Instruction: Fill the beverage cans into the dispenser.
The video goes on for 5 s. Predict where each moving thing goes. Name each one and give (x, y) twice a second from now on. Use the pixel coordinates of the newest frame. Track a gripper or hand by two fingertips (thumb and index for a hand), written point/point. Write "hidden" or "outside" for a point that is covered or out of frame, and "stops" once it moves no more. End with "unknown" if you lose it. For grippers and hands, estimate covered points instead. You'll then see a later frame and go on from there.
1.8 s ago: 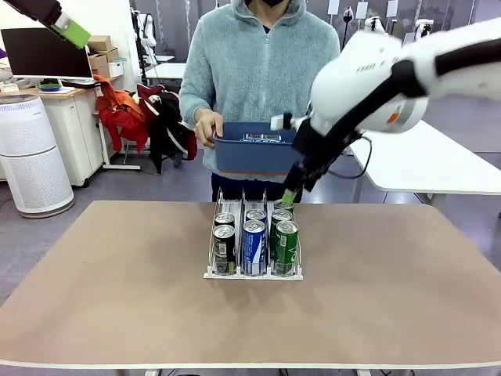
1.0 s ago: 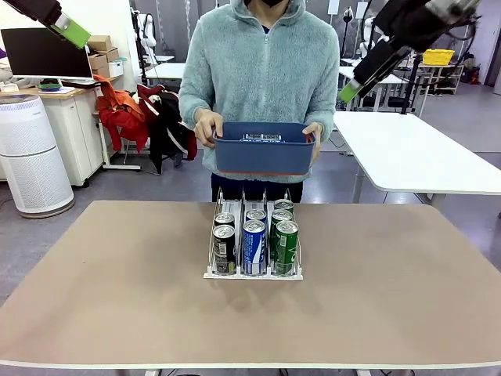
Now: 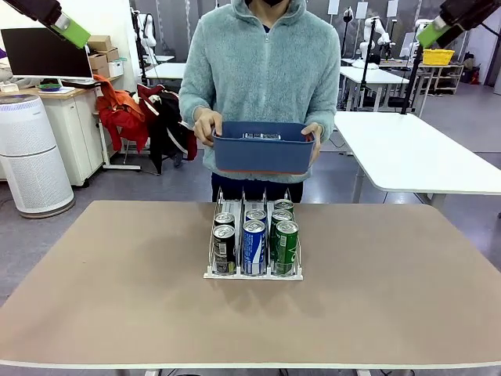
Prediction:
black soda can with lime-green label: (261, 140) (259, 141) (256, 135) (253, 125) (253, 123) (244, 107) (193, 91) (153, 96) (140, 105) (145, 99) (144, 98)
hand on the left: (219, 134)/(213, 142) (240, 124)/(235, 133) (249, 115)/(247, 127) (249, 106)/(251, 122) (251, 110)/(258, 124) (240, 97)/(252, 109) (202, 86)/(184, 95) (173, 95)/(133, 101) (162, 104)/(120, 110) (167, 99)/(126, 105) (168, 99)/(128, 105)
hand on the right: (302, 132)/(313, 152) (300, 131)/(311, 151) (300, 128)/(311, 148) (302, 123)/(313, 144) (302, 122)/(313, 143) (303, 122)/(314, 142) (301, 120)/(312, 141) (299, 121)/(311, 142) (300, 123)/(312, 142) (305, 118)/(317, 140) (305, 120)/(317, 141)
robot's left gripper: (85, 42)/(70, 33) (85, 42)/(70, 33) (85, 42)/(70, 33) (85, 42)/(70, 33) (85, 42)/(70, 33) (85, 42)/(70, 33) (85, 42)/(70, 33) (85, 42)/(70, 33) (85, 42)/(70, 33) (85, 42)/(70, 33) (79, 48)/(57, 36)
robot's right gripper: (438, 46)/(420, 44) (437, 45)/(420, 44) (437, 38)/(422, 39) (438, 28)/(428, 30) stops

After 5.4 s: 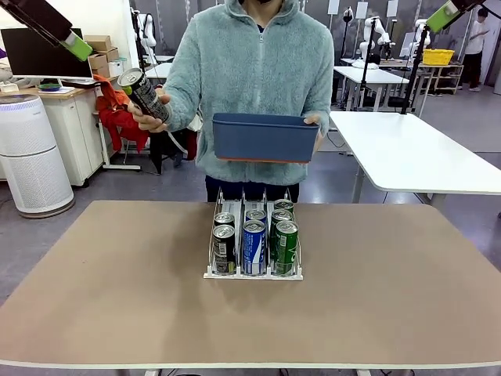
black soda can with lime-green label: (144, 96) (143, 98) (143, 99) (143, 100) (141, 100) (139, 98) (139, 96) (138, 97) (137, 98) (136, 100) (135, 102)
hand on the left: (168, 99)/(129, 106) (168, 100)/(129, 107) (167, 101)/(128, 109) (166, 102)/(127, 110) (164, 100)/(126, 109) (160, 97)/(124, 106) (159, 96)/(123, 104) (158, 96)/(123, 104) (157, 97)/(121, 106) (156, 100)/(121, 109) (154, 101)/(119, 110)
robot's left gripper: (86, 55)/(62, 41) (105, 76)/(82, 60) (119, 86)/(98, 70) (118, 85)/(97, 67) (132, 86)/(112, 67) (135, 89)/(114, 71) (139, 93)/(118, 77) (143, 98)/(122, 83) (142, 98)/(132, 91) (139, 99)/(137, 97) (139, 105)/(127, 94)

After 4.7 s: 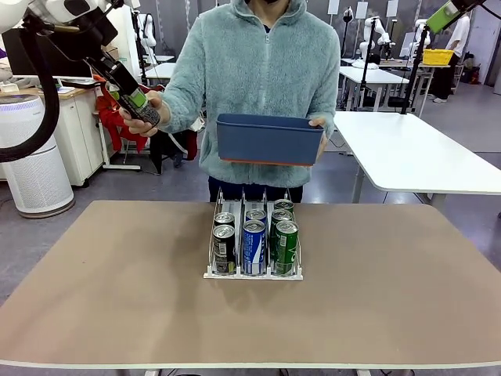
black soda can with lime-green label: (135, 101) (134, 102) (133, 104) (132, 104) (132, 107) (133, 107) (133, 107) (133, 107) (134, 108) (157, 125) (176, 143)
hand on the left: (156, 101)/(121, 110) (153, 100)/(118, 110) (151, 100)/(116, 110) (150, 99)/(116, 110) (160, 88)/(98, 117) (167, 112)/(126, 143) (185, 119)/(164, 150) (210, 115)/(209, 143) (216, 111)/(219, 139) stops
hand on the right: (310, 122)/(320, 144) (309, 122)/(320, 144) (309, 122)/(319, 144) (308, 123)/(319, 145) (307, 123)/(318, 144) (306, 126)/(318, 147) (310, 123)/(320, 145) (316, 116)/(323, 139) (315, 112)/(323, 136) stops
robot's left gripper: (138, 101)/(134, 98) (139, 104)/(127, 93) (139, 104)/(127, 93) (139, 104)/(127, 93) (139, 105)/(127, 94) (139, 105)/(127, 95) (139, 105)/(127, 95) (139, 106)/(127, 95) (140, 106)/(128, 96) (166, 121)/(151, 109) (193, 148)/(175, 135)

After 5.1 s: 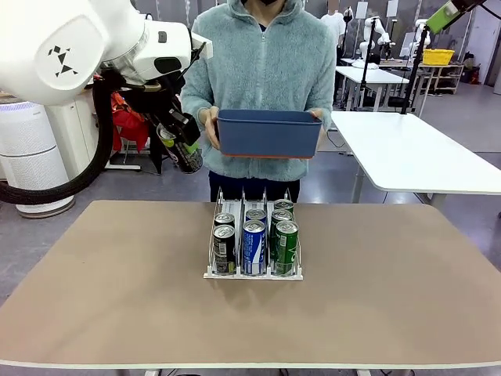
black soda can with lime-green label: (180, 146) (183, 150) (219, 196) (233, 244) (225, 255) (225, 257) (222, 257) (218, 256) (215, 255) (217, 248) (219, 243)
black soda can: (225, 250) (225, 250) (225, 250) (225, 250) (225, 250) (225, 250) (225, 250) (225, 250) (225, 249) (227, 245) (228, 238)
robot's left gripper: (193, 148)/(175, 136) (195, 151)/(177, 139) (232, 199)/(216, 185) (245, 246)/(230, 230) (236, 259)/(224, 242) (237, 260)/(224, 243) (227, 262)/(215, 245) (226, 255)/(213, 240) (226, 262)/(212, 247) (227, 250)/(213, 238) (230, 240)/(216, 228)

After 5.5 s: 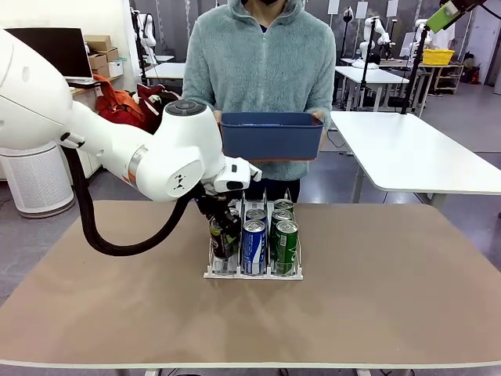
black soda can with lime-green label: (222, 237) (223, 241) (224, 245) (225, 248) stops
robot's left gripper: (232, 239)/(219, 227) (237, 249)/(224, 238) (237, 250)/(224, 238) (236, 251)/(223, 239) (236, 251)/(223, 239) (238, 252)/(220, 236) (238, 240)/(215, 220) (237, 242)/(214, 223) (238, 241)/(215, 222) (232, 220)/(210, 201) (190, 135)/(172, 117)

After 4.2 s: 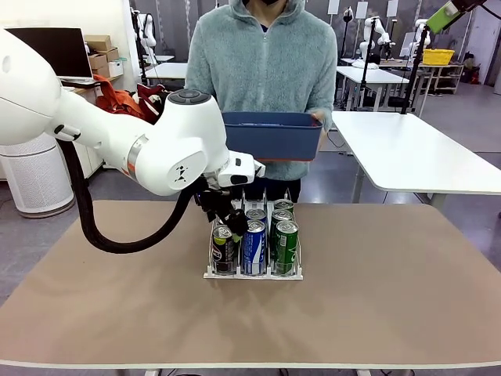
blue and white Pocari Sweat can: (261, 132) hidden hidden hidden hidden hidden (207, 83) (162, 104) (165, 106) (169, 104) (171, 104)
hand on the left: outside outside (217, 114)/(208, 137) (230, 117)/(228, 131) (245, 119)/(254, 123) (232, 97)/(241, 105) (208, 81)/(208, 93) (178, 101)/(144, 112) (181, 103)/(147, 113) (185, 100)/(152, 111) (187, 100)/(155, 110)
hand on the right: (312, 116)/(320, 139) (311, 117)/(320, 140) (310, 119)/(321, 141) (308, 117)/(320, 140) (305, 115)/(316, 138) (305, 117)/(315, 139) (304, 120)/(315, 142) (304, 123)/(315, 145) (308, 123)/(320, 144) stops
robot's left gripper: (238, 241)/(215, 221) (218, 187)/(197, 168) (179, 110)/(162, 93) (166, 75)/(144, 57) (167, 78)/(145, 60) (168, 76)/(146, 58) (168, 76)/(146, 58) (168, 76)/(146, 58) (168, 76)/(146, 58) (168, 73)/(146, 55) (165, 77)/(143, 59)

